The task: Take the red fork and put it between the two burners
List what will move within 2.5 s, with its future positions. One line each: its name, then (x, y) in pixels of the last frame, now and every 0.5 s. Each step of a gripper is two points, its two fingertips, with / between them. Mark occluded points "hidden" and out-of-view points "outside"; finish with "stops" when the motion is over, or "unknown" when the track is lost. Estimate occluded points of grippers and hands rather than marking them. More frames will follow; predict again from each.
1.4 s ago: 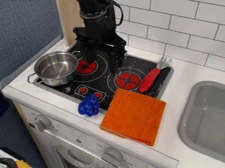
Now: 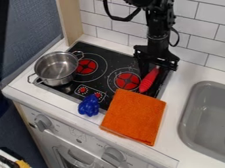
fork with red handle: (155, 75) (140, 65) (126, 56) (111, 49) (108, 60) (108, 60)
black robot gripper: (143, 79)/(159, 83) (131, 68)/(144, 72) (119, 57)/(130, 61) (106, 50)/(115, 54) (99, 61)/(116, 66) (98, 61)/(116, 67)

